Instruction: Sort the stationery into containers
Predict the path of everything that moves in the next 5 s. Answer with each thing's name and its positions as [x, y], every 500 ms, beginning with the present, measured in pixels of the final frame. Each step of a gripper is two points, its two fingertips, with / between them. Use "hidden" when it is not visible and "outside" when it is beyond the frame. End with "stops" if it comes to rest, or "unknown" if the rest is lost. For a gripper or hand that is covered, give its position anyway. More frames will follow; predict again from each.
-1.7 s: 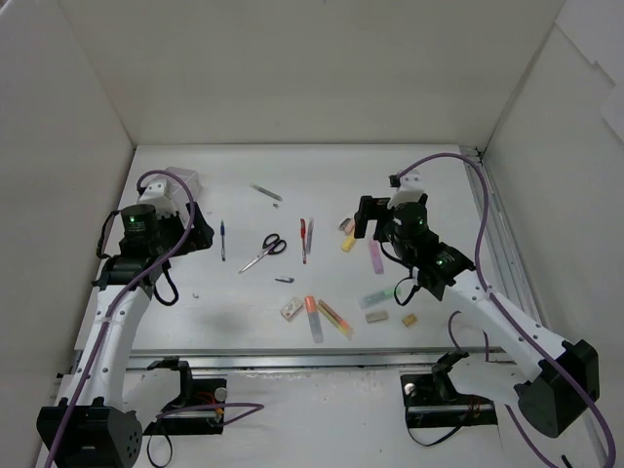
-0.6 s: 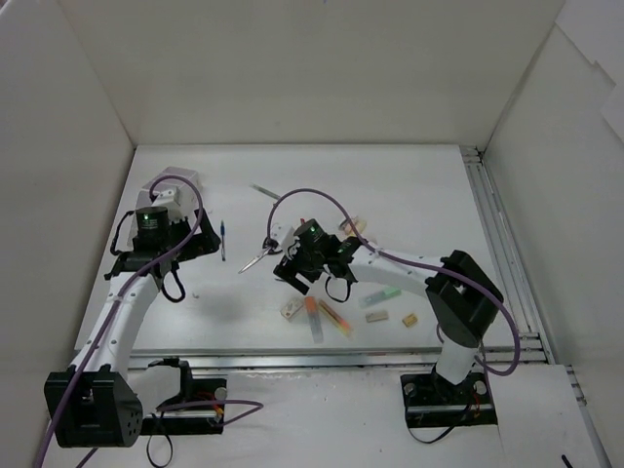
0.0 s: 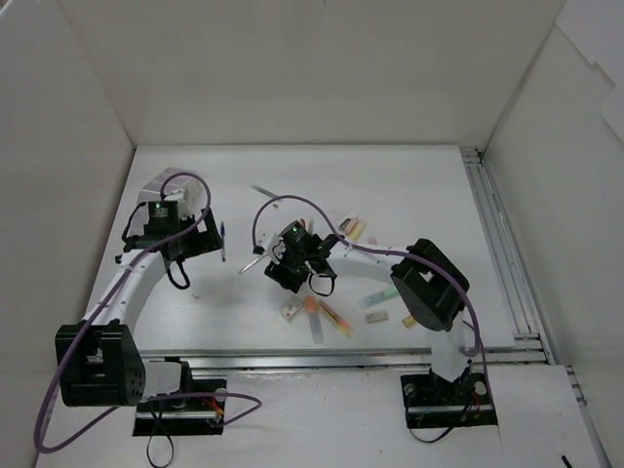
blue pen: [222, 241] [222, 241] [222, 241] [222, 241] [226, 241] [249, 249] [296, 272] [310, 286] stops
robot's left gripper: [190, 251]/[221, 243] [191, 246]/[222, 239] [201, 245]/[232, 240] [216, 248]/[231, 247] [223, 245]/[223, 245] [253, 247]/[253, 247] [296, 278]/[296, 278] [309, 291]/[309, 291] [308, 288]/[308, 288] [311, 280]/[311, 280] [311, 282]/[311, 282]
robot's right gripper: [284, 285]/[290, 272] [288, 277]/[289, 275] [297, 270]/[298, 269] [319, 231]/[320, 230] [326, 229]/[327, 227] [328, 226]/[328, 224] [344, 237]/[343, 235] [341, 248]/[340, 247] stops

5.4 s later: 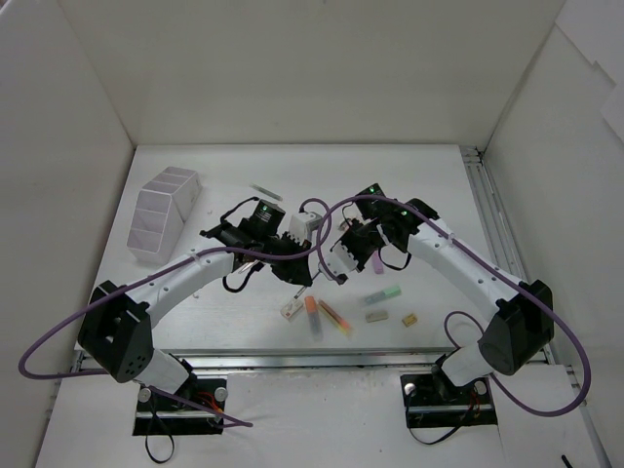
blue pen: [309, 283] [310, 283] [311, 284] [311, 285] [311, 285] [311, 285] [311, 285] [311, 285] [313, 284] [316, 280] [329, 254]
blue pen cap: hidden hidden hidden hidden hidden hidden hidden [329, 267] [329, 268] [330, 266] [341, 239]
robot's right gripper: [339, 249]/[338, 247] [341, 251]/[340, 250] [339, 252]/[338, 250] [339, 250]/[338, 249] [343, 242]/[342, 241] [345, 248]/[344, 247] [343, 253]/[342, 251] [340, 258]/[339, 257] stops

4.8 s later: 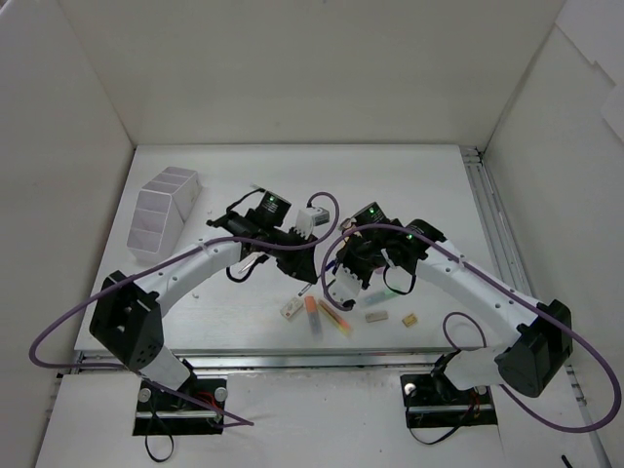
blue pen: [318, 277] [340, 230] [338, 220] [245, 178] hidden hidden hidden hidden [147, 208] stops
blue pen cap: [331, 263] [352, 214] [348, 203] [247, 161] hidden hidden hidden hidden [139, 206] stops
robot's left gripper: [317, 279]/[317, 279] [337, 248]/[337, 248] [337, 231]/[337, 231] [256, 185]/[256, 185] [150, 184]/[150, 184] [146, 186]/[146, 186] [146, 198]/[151, 195] [127, 199]/[156, 178] [234, 180]/[267, 176] [274, 211]/[300, 212] [283, 225]/[304, 226]
robot's right gripper: [337, 261]/[336, 260] [321, 287]/[321, 287] [323, 290]/[321, 289] [347, 275]/[328, 241] [342, 223]/[353, 187] [351, 190]/[378, 165] [352, 194]/[380, 172] [340, 197]/[365, 181] [374, 207]/[404, 213] [397, 216]/[429, 227] [398, 219]/[429, 230]

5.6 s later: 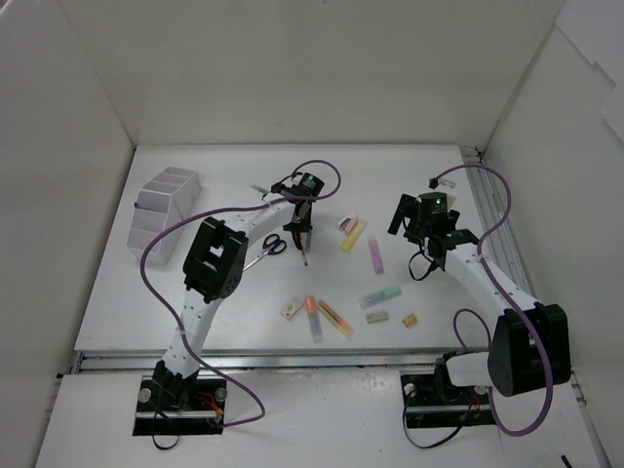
red pen: [301, 243] [292, 242] [211, 171] hidden hidden hidden hidden [148, 206] stops
black-handled scissors: [266, 251] [266, 251] [266, 251] [266, 251] [266, 251] [266, 251] [266, 251] [266, 251] [266, 251] [264, 251] [230, 186]
robot's left gripper: [296, 231]/[299, 231] [295, 228]/[296, 228] [212, 157]/[213, 157] [133, 158]/[134, 157] [130, 166]/[131, 165] [136, 187]/[144, 183] [162, 159]/[199, 155] [239, 221]/[267, 231] [255, 229]/[268, 236] [264, 239]/[264, 239] [231, 177]/[231, 177]
robot's right gripper: [395, 224]/[426, 235] [393, 224]/[424, 234] [384, 221]/[414, 226] [383, 217]/[413, 220] [383, 217]/[414, 219] [383, 218]/[413, 218] [379, 218]/[409, 218] [372, 229]/[400, 231] [372, 232]/[400, 233] [374, 230]/[402, 231] [378, 226]/[407, 227]

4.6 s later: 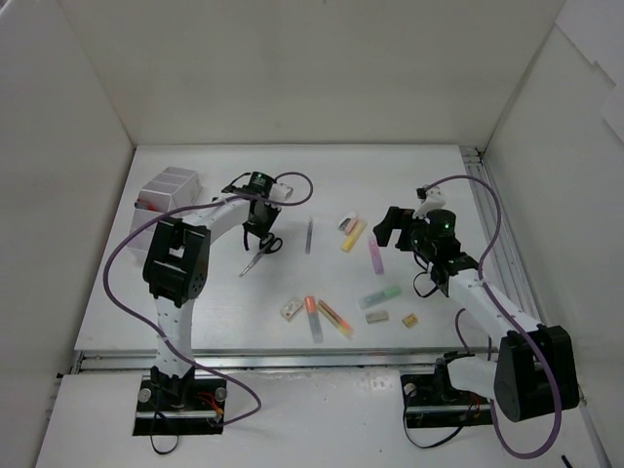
black-handled scissors: [263, 252] [223, 172] [171, 150] [161, 160] [165, 176] [159, 187] stops
grey-purple pen: [309, 236] [309, 236] [309, 236] [309, 236] [309, 236] [309, 236] [309, 236] [309, 236] [304, 237] [299, 238] [277, 238]
robot's left gripper: [264, 238]/[264, 238] [211, 153]/[211, 153] [154, 140]/[154, 140] [149, 151]/[149, 151] [151, 167]/[151, 167] [143, 170]/[152, 169] [151, 162]/[186, 158] [262, 183]/[292, 189] [291, 214]/[315, 222] [308, 227]/[309, 228] [289, 236]/[290, 236]
robot's right gripper: [375, 228]/[404, 230] [378, 226]/[408, 227] [379, 225]/[408, 225] [380, 226]/[410, 226] [381, 225]/[411, 225] [383, 221]/[413, 222] [383, 220]/[413, 222] [396, 228]/[426, 236] [406, 236]/[437, 246] [409, 238]/[440, 249] [410, 239]/[442, 249]

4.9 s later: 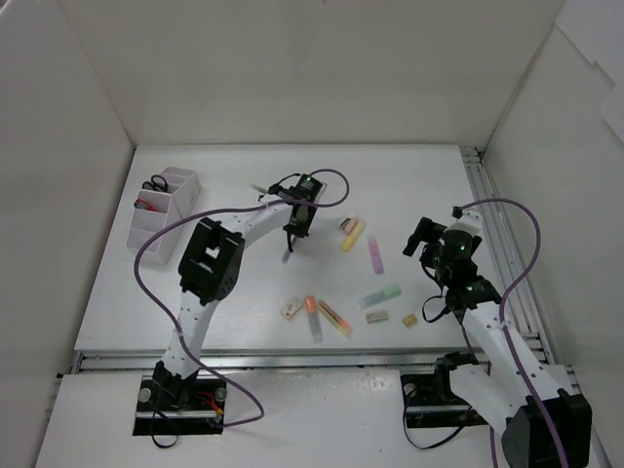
grey-purple pen: [291, 247] [209, 198] hidden hidden hidden [149, 199] stops
grey-green pen: [266, 192] [266, 192] [266, 192] [266, 192] [266, 192] [266, 192] [266, 192] [266, 192] [265, 193] [262, 200] [252, 207]
robot's left gripper: [299, 234]/[300, 235] [191, 178]/[192, 178] [139, 185]/[140, 185] [138, 195]/[139, 195] [135, 201]/[166, 185] [213, 159]/[246, 149] [242, 198]/[267, 183] [252, 195]/[270, 181] [250, 196]/[261, 188] [250, 197]/[255, 194] [254, 204]/[255, 204]
robot's right gripper: [411, 238]/[442, 249] [406, 239]/[437, 247] [405, 236]/[436, 243] [405, 237]/[436, 243] [397, 239]/[428, 243] [395, 242]/[426, 247] [417, 241]/[450, 252] [419, 242]/[452, 254] [421, 243]/[454, 254] stops

